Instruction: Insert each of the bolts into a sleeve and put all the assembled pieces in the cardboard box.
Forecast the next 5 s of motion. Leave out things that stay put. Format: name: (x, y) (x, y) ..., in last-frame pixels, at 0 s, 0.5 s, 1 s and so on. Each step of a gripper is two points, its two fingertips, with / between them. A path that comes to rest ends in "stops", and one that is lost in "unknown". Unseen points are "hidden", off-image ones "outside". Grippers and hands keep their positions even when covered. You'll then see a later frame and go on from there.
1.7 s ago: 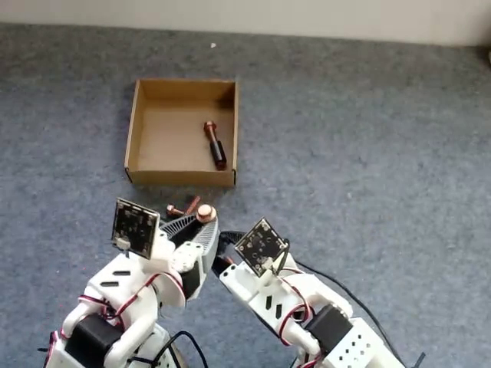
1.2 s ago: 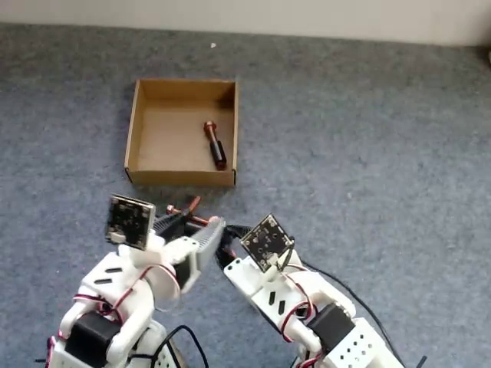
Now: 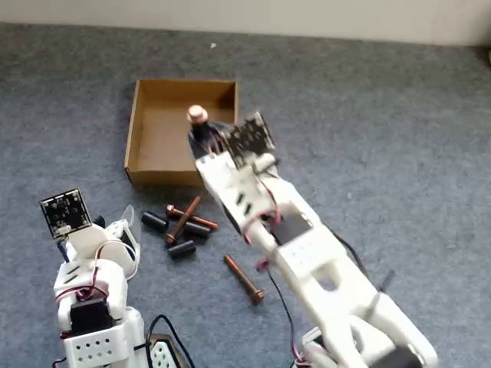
copper bolt: (203, 130) (199, 139) (196, 148) (190, 151) stops
black sleeve: (204, 133) (202, 145) (199, 156) (194, 160) stops
black sleeve: (182, 249) (182, 249) (182, 249) (182, 249) hidden hidden hidden hidden (302, 206) (322, 204) (355, 199)
left gripper: (101, 217)/(130, 205) (100, 217)/(130, 205) (99, 217)/(129, 205) (84, 218)/(112, 204) (66, 222)/(93, 204) (58, 224)/(84, 204) (58, 224)/(84, 204) (64, 225)/(91, 207) (107, 221)/(135, 212) (155, 226)/(175, 227) (190, 240)/(198, 249)
right gripper: (190, 136)/(211, 123) (193, 148)/(209, 137) (195, 159)/(207, 151) (184, 224)/(200, 213) (178, 249)/(195, 237) (179, 256)/(190, 241) (181, 257)/(186, 242) (204, 249)/(211, 237) (266, 227)/(277, 220) (315, 211)/(328, 209) (344, 202)/(359, 205)

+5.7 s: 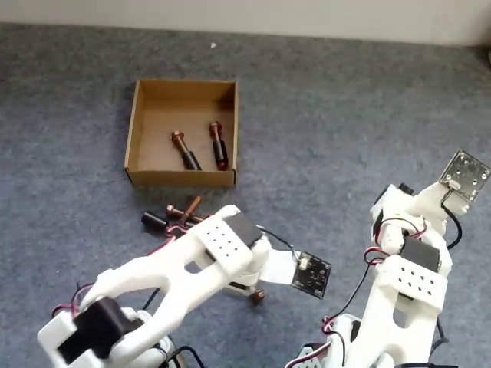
copper bolt: (244, 279) hidden hidden hidden hidden (196, 195) (202, 192) (208, 190) (216, 193) (227, 204) (237, 216)
black sleeve: (402, 193) (402, 193) (402, 193) (402, 193) (387, 191) (321, 182) (286, 197) (251, 212) (231, 221) (234, 220) (237, 219)
left gripper: (240, 258)/(230, 279) (246, 270)/(238, 282) (243, 271)/(237, 280) (234, 265)/(231, 274) (196, 202)/(206, 207) (189, 186)/(203, 186) (192, 182)/(207, 181) (195, 177)/(212, 176) (200, 180)/(219, 180) (210, 195)/(230, 199) (220, 210)/(242, 217)
right gripper: (386, 191)/(402, 200) (386, 191)/(402, 200) (386, 191)/(402, 200) (386, 191)/(402, 200) (372, 188)/(388, 197) (309, 180)/(326, 186) (274, 198)/(291, 195) (240, 215)/(256, 204) (220, 225)/(237, 209) (225, 223)/(241, 207) (229, 222)/(245, 205)

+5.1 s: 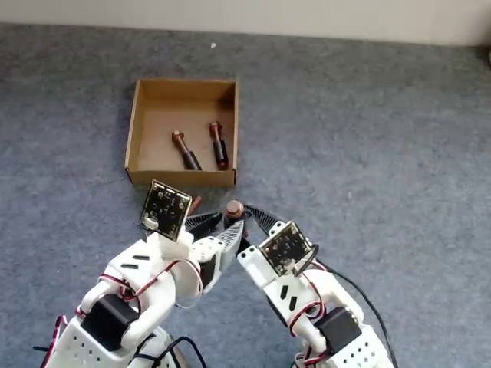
copper bolt: (186, 153) (186, 153) (186, 153) (186, 153) (170, 159) (163, 161) stops
black sleeve: (191, 162) (191, 162) (191, 162) (191, 162) (175, 165) (169, 167) (168, 167) (168, 167) (168, 167) (168, 167) hidden
copper bolt: (239, 218) (232, 186) (225, 155) (215, 135) (187, 152) (177, 157) stops
black sleeve: (238, 219) (231, 187) (225, 155) (214, 134) (185, 151) (177, 157) stops
left gripper: (222, 213)/(244, 221) (183, 224)/(206, 228) (143, 235)/(168, 236) (115, 241)/(139, 237) (114, 241)/(137, 235) (103, 243)/(126, 236) (98, 245)/(120, 236) stops
right gripper: (230, 222)/(245, 205) (222, 190)/(239, 177) (213, 158)/(232, 150) (203, 136)/(222, 132) (207, 158)/(228, 151) (197, 211)/(215, 200) (191, 237)/(204, 222) (190, 236)/(201, 221) (189, 236)/(199, 221) (190, 237)/(197, 223) (198, 237)/(206, 225)

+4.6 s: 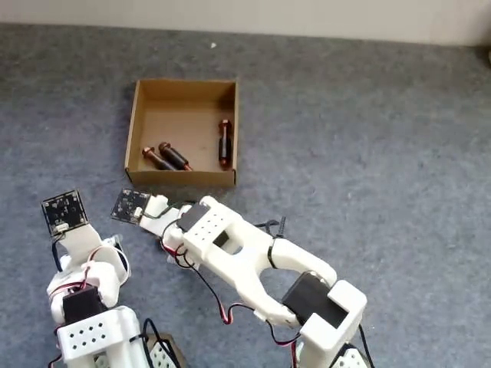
copper bolt: hidden (192, 218) (192, 218) (192, 218) (192, 218) (192, 218) (192, 218) (190, 218) (187, 212) (187, 194) (191, 185)
black sleeve: hidden hidden (258, 225) (277, 215) (290, 208) (290, 208) (290, 209) (290, 210) (287, 212) (279, 214) (266, 218)
copper bolt: hidden (181, 230) (181, 230) (181, 230) hidden hidden (183, 233) (184, 240) (181, 244) stops
left gripper: (98, 245)/(120, 236) (98, 245)/(120, 236) (110, 243)/(133, 237) (129, 233)/(155, 227) (160, 217)/(192, 216) (176, 215)/(204, 210) (178, 221)/(196, 209) (179, 222)/(193, 211) (181, 214)/(193, 208) (183, 199)/(196, 195) (189, 191)/(201, 188)
right gripper: (190, 238)/(196, 224) (200, 237)/(208, 225) (234, 235)/(245, 226) (271, 225)/(286, 220) (282, 219)/(298, 215) (282, 219)/(298, 215) (282, 219)/(298, 216) (282, 221)/(298, 217) (279, 223)/(295, 219) (269, 225)/(287, 220) (257, 229)/(274, 222)

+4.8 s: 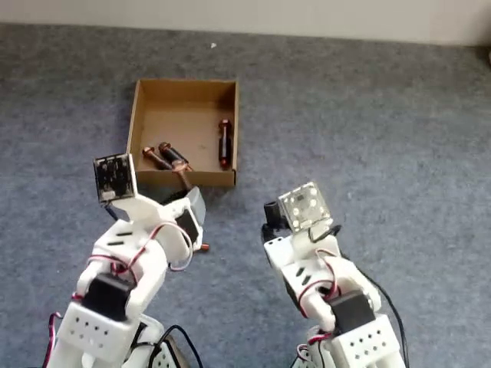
copper bolt: (186, 184) (197, 186) (208, 188) (206, 185) (206, 185) (208, 198) (219, 219) (234, 218) hidden hidden hidden
black sleeve: (274, 215) (255, 222) (236, 229) (227, 225) (226, 224) (226, 224) (224, 225) (235, 219) hidden hidden hidden
left gripper: (185, 191)/(197, 187) (194, 191)/(208, 189) (204, 190)/(219, 190) (200, 185)/(214, 184) (199, 184)/(213, 182) (202, 198)/(216, 194) (205, 216)/(246, 220) (151, 209)/(202, 195) (120, 210)/(159, 195) (98, 214)/(120, 206) (75, 217)/(85, 214)
right gripper: (264, 227)/(282, 222) (246, 233)/(263, 223) (229, 239)/(245, 224) (218, 233)/(234, 216) (216, 232)/(232, 215) (217, 234)/(232, 215) (217, 234)/(232, 215) (225, 225)/(242, 209) (219, 205)/(235, 191) (210, 183)/(224, 171) (199, 166)/(215, 157)

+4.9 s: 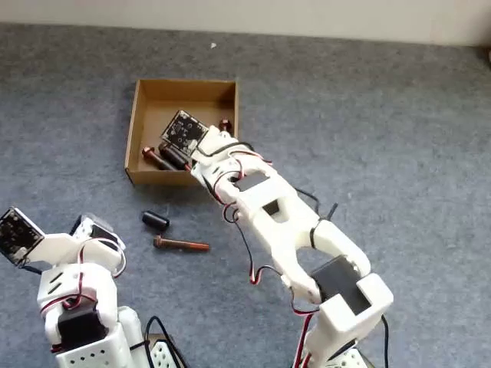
black sleeve: (155, 221) (155, 221) (155, 221) hidden hidden hidden (268, 217) (276, 221) (281, 224) stops
left gripper: (80, 217)/(89, 214) (55, 219)/(68, 216) (39, 225)/(49, 220) (39, 225)/(49, 220) (39, 225)/(49, 220) (66, 216)/(77, 212) (113, 208)/(122, 206) (148, 219)/(163, 217) (161, 231)/(182, 225) (165, 237)/(189, 226) (170, 244)/(196, 228)
right gripper: (202, 165)/(216, 156) (189, 172)/(210, 160) (160, 221)/(178, 207) (152, 228)/(167, 210) (150, 229)/(160, 214) (180, 208)/(190, 197) (238, 214)/(251, 207) (271, 230)/(285, 224) (276, 233)/(290, 227) stops

